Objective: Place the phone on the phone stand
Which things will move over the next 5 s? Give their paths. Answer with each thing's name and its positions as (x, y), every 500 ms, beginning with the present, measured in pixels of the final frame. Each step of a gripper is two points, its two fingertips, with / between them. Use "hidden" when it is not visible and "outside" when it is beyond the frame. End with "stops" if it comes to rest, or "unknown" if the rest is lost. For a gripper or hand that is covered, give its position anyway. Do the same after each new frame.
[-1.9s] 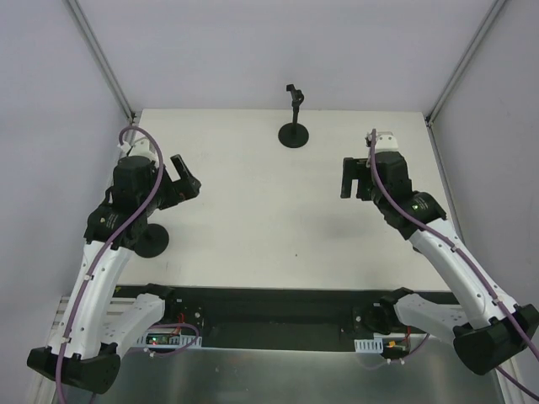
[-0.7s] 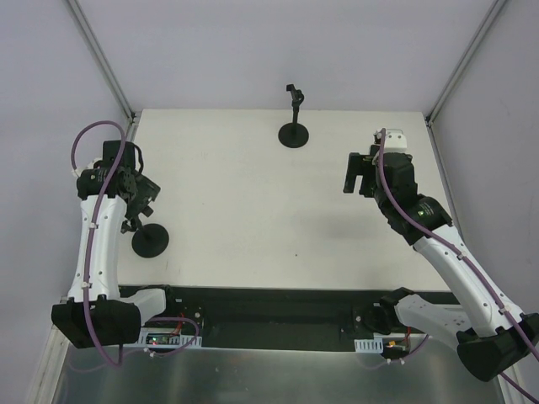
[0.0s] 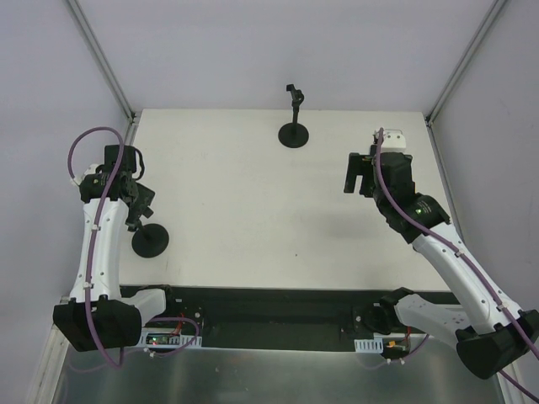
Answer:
black phone stand: (147, 235) (147, 230) (170, 223) (212, 226) (228, 228) stops
robot's left gripper: (136, 219)/(146, 205) (141, 213)/(143, 210) (160, 205)/(164, 203) (211, 214)/(215, 215) (217, 207)/(235, 215) (208, 186)/(236, 197) (214, 165)/(242, 179) (214, 171)/(241, 186) stops
robot's right gripper: (350, 175)/(384, 175) (350, 176)/(383, 176) (348, 177)/(382, 176) (352, 180)/(384, 182) (366, 183)/(395, 186) (376, 144)/(403, 151) (371, 153)/(397, 159) (370, 155)/(396, 161) (369, 164)/(393, 171) (366, 162)/(389, 168) (368, 163)/(386, 168)

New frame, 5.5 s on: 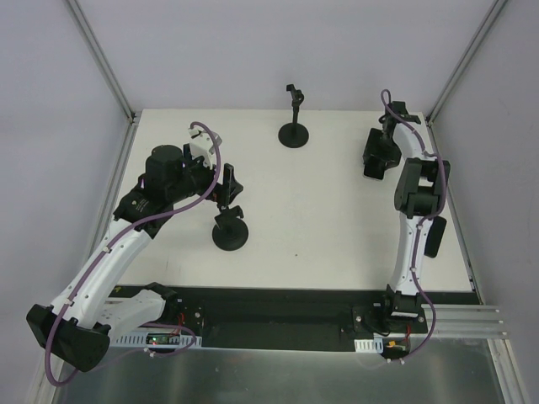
black phone with silver edge: (376, 162) (368, 163) (361, 169) (339, 159) (299, 168) (277, 175) (264, 177) (201, 188) (165, 203) (176, 210) (190, 211)
robot's left gripper: (217, 171)/(243, 186) (218, 172)/(244, 185) (232, 175)/(255, 183) (257, 184)/(275, 186) (258, 165)/(283, 170) (258, 160)/(277, 163) (269, 163)/(270, 163) (175, 175)/(177, 175) (157, 199)/(159, 199) (169, 203)/(170, 203) (186, 201)/(187, 201)
robot's right gripper: (367, 163)/(385, 168) (359, 162)/(375, 170) (355, 166)/(367, 176) (335, 161)/(348, 165) (284, 177)/(299, 165) (268, 188)/(283, 172) (264, 188)/(280, 171) (254, 175)/(277, 154) (241, 204)/(257, 193) (237, 213)/(252, 202) (239, 214)/(246, 209)

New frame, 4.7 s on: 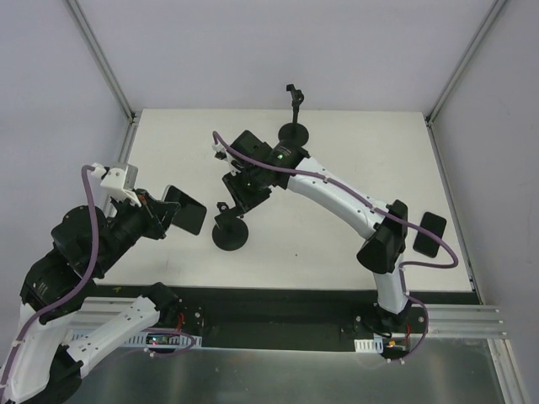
black phone stand: (230, 228) (230, 228) (230, 229) (230, 230) (230, 232) (230, 237) (228, 236) (223, 232) (217, 224) (191, 217) (174, 224)
black phone with silver edge: (184, 210) (195, 211) (215, 218) (237, 226) (250, 227) (244, 214) (238, 217) (229, 215) (216, 211) (190, 196) (170, 204)
robot's left gripper: (178, 202)/(179, 202) (190, 202)/(191, 202) (197, 203)/(198, 204) (236, 213)/(237, 214) (263, 221)/(263, 222) (255, 206)/(255, 207) (247, 208)/(247, 209) (235, 208)/(235, 209) (209, 197)/(210, 197) (190, 186)/(191, 186) (167, 189)/(168, 189)
robot's right gripper: (241, 213)/(248, 208) (239, 213)/(244, 210) (241, 211)/(244, 209) (244, 207)/(245, 206) (243, 207)/(244, 205) (242, 209)/(243, 207) (240, 208)/(241, 206) (238, 206)/(239, 205) (228, 197)/(230, 196) (230, 198)/(251, 186) (287, 165)/(311, 157)

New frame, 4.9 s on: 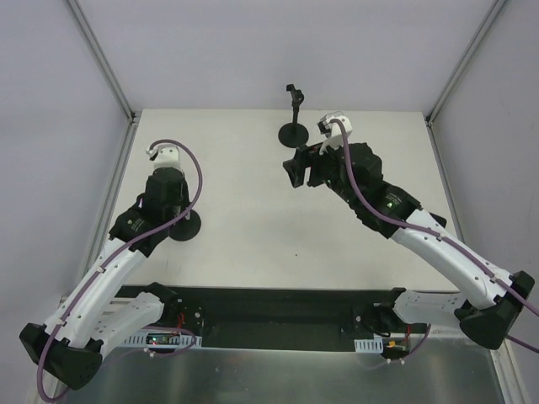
black phone stand: (181, 219) (148, 243) (134, 257) stops
black phone with silver edge: (179, 200) (138, 220) (118, 225) stops
black phone stand: (294, 123) (294, 123) (294, 123) (294, 123) (294, 123) (294, 123) (294, 123) (295, 124) (296, 125) (296, 125) (296, 137)
robot's left gripper: (176, 188)/(177, 188) (131, 205)/(132, 204) (105, 217)/(106, 216) (99, 231)/(109, 204) (103, 226)/(126, 194) (190, 162)/(212, 163) (247, 159)/(265, 165) (240, 162)/(258, 173) (242, 165)/(260, 174) stops
robot's right gripper: (284, 163)/(308, 154) (286, 170)/(309, 161) (285, 171)/(307, 162) (283, 173)/(305, 164) (288, 170)/(311, 163) (350, 166)/(374, 172) (309, 128)/(328, 133) (293, 101)/(309, 99) (295, 116)/(308, 112) (298, 112)/(306, 109) (297, 117)/(303, 115)

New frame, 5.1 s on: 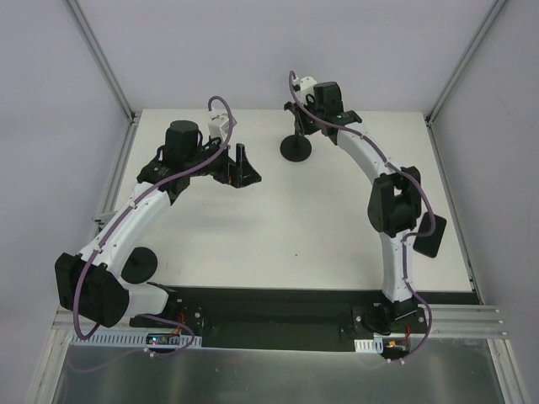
black phone stand: (296, 138) (275, 177) (275, 203) (279, 209) stops
black phone: (430, 235) hidden hidden hidden (430, 235) (430, 235) (428, 233) (422, 229) (418, 226) (417, 226) (410, 224)
robot's right gripper: (297, 126)/(302, 123) (278, 161)/(280, 156) (274, 189)/(275, 184) (302, 201)/(319, 179) (402, 192)/(431, 206) (425, 214)/(447, 236) (419, 219)/(442, 238) (407, 220)/(432, 234) (402, 222)/(427, 235) (408, 225)/(421, 235) (403, 223)/(418, 235)

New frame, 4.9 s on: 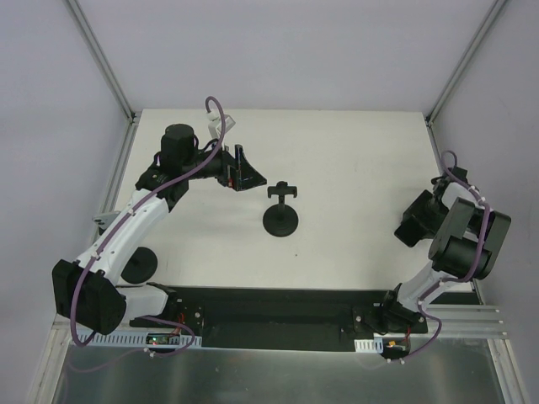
black phone: (415, 226) (389, 219) (370, 212) (353, 205) (335, 200) (331, 204) (328, 206) (299, 197) (242, 181) (235, 180) (243, 188)
robot's left gripper: (252, 171)/(267, 179) (253, 172)/(267, 180) (253, 172)/(268, 180) (266, 177)/(280, 191) (310, 179)/(328, 194) (323, 185)/(335, 192) (333, 190)/(334, 191) (307, 186)/(308, 186) (239, 165)/(241, 166) (239, 167)/(240, 168) (246, 172)/(247, 173)
robot's right gripper: (405, 223)/(421, 236) (378, 215)/(393, 227) (366, 206)/(380, 216) (352, 193)/(368, 196) (324, 209)/(341, 204) (320, 214)/(338, 206) (318, 217)/(336, 208) (325, 213)/(354, 203) (306, 197)/(326, 192) (288, 194)/(296, 192) (292, 191)/(296, 190)

